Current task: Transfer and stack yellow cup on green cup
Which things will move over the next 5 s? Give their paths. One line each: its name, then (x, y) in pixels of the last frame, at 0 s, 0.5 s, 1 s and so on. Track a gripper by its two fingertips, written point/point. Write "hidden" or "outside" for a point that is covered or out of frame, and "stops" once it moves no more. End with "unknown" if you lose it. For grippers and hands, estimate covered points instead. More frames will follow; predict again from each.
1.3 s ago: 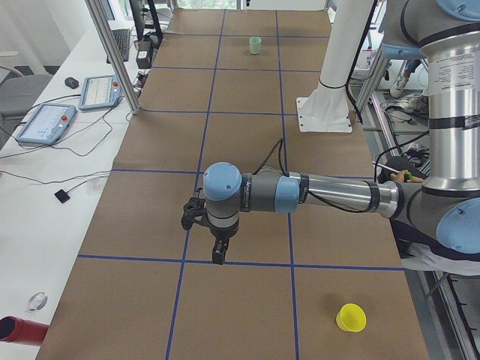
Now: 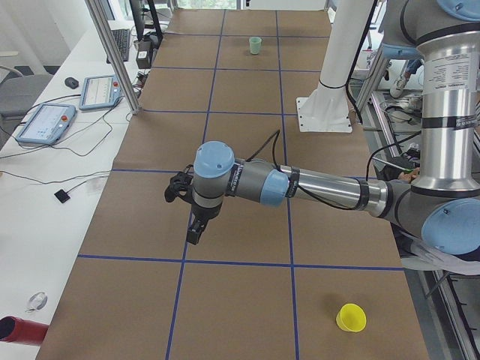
robot's left gripper: (194, 240)/(208, 216) (173, 220)/(189, 198) (164, 204)/(181, 183) (161, 197)/(170, 175) (179, 199)/(176, 179) (201, 218)/(188, 201) (235, 243)/(210, 235) (277, 260)/(246, 265) (313, 277)/(286, 292) (332, 273)/(312, 293) (332, 272)/(313, 292)

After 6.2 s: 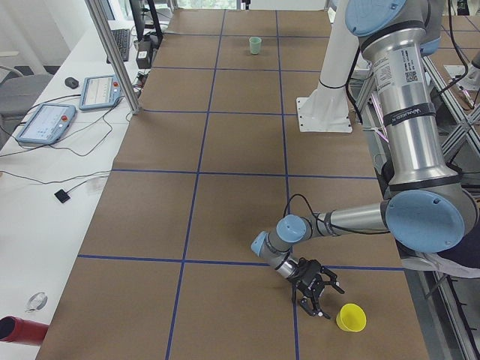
yellow cup: (351, 317) (352, 319) (354, 321) (355, 323) (357, 328) (359, 332) (358, 342) (351, 352) (335, 358) (291, 355) (248, 352)
robot's left gripper: (343, 294)/(330, 317) (351, 298)/(343, 323) (355, 305)/(348, 332) (361, 316)/(355, 343) (365, 321)/(359, 347) (367, 327)/(361, 348) (382, 338)/(372, 358) outside outside outside outside

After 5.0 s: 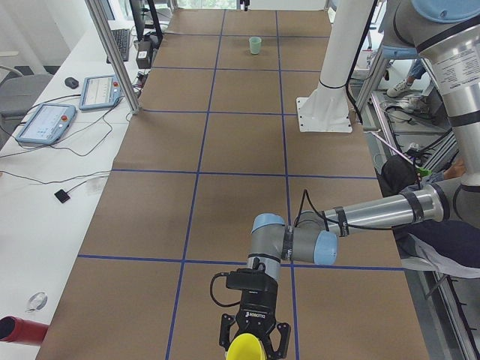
yellow cup: (246, 352) (204, 326) (178, 273) (164, 199) (158, 134) (175, 95) (210, 83) hidden hidden hidden (246, 85)
robot's left gripper: outside outside/(193, 349) (163, 296)/(154, 273) (146, 203)/(149, 185) (139, 138)/(151, 126) (159, 98)/(173, 91) (200, 87)/(215, 83) (230, 85)/(244, 82) (237, 84)/(251, 83) stops
robot's right gripper: (244, 14)/(240, 8) (244, 14)/(240, 8) (243, 14)/(239, 7) (242, 13)/(237, 7) (241, 13)/(237, 7) (240, 13)/(235, 6) (233, 11)/(229, 5) (222, 13)/(220, 8) (215, 22)/(214, 19) (220, 30)/(220, 30) (229, 44)/(228, 45)

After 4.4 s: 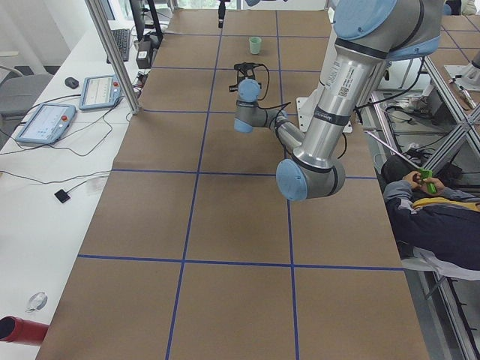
yellow cup: hidden (246, 85) (246, 84) (247, 84) (247, 84) (247, 84) (247, 84) (247, 84) (246, 84) (242, 82) (234, 77)
robot's right gripper: (219, 29)/(219, 29) (228, 42)/(227, 43) (234, 57)/(235, 58) (241, 70)/(241, 69) (243, 76)/(243, 74) (244, 79)/(243, 78) (244, 82)/(244, 81) (244, 83)/(244, 83) (243, 83)/(243, 82) (241, 82)/(241, 82) (234, 76)/(234, 76)

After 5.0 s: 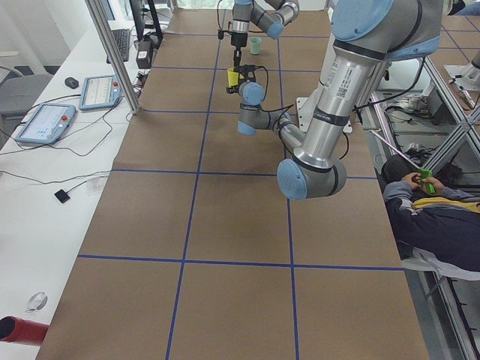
yellow cup: (234, 77) (223, 63) (213, 48) (209, 34) (213, 26) (217, 19) (224, 17) (234, 20) (245, 22) (251, 26) (255, 31)
robot's left gripper: (232, 88)/(250, 86) (227, 91)/(244, 89) (214, 105)/(230, 102) (197, 125)/(212, 121) (178, 154)/(193, 149) (162, 177)/(179, 173) (149, 210)/(168, 198) (167, 238)/(181, 217) (185, 252)/(196, 229) (190, 249)/(200, 226) (190, 249)/(201, 225)
robot's right gripper: (233, 76)/(233, 76) (220, 64)/(220, 63) (211, 46)/(211, 46) (207, 30)/(207, 30) (210, 21)/(210, 21) (215, 15)/(215, 15) (221, 14)/(221, 14) (231, 15)/(231, 15) (242, 19)/(242, 19) (250, 27)/(250, 27) (252, 30)/(252, 30)

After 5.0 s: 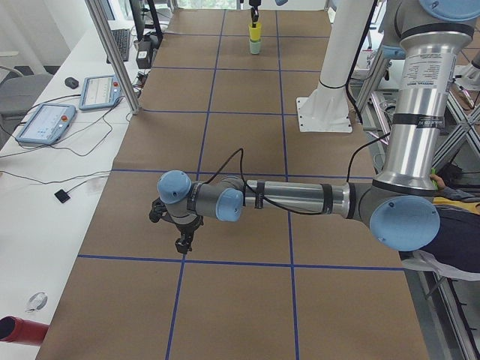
yellow cup: (255, 31) (255, 33) (255, 35) (255, 38) stops
robot's left gripper: (190, 249)/(201, 225) (190, 248)/(200, 225) (190, 248)/(201, 225) (190, 249)/(201, 226) (193, 253)/(204, 230) (196, 257)/(206, 232) (219, 256)/(225, 230) (227, 260)/(232, 234) stops
robot's right gripper: (252, 30)/(252, 30) (252, 32)/(252, 31) (252, 33)/(251, 31) (249, 32)/(246, 27) (236, 22)/(233, 16) (234, 8)/(231, 1) (238, 7)/(236, 0) (242, 8)/(241, 1) stops

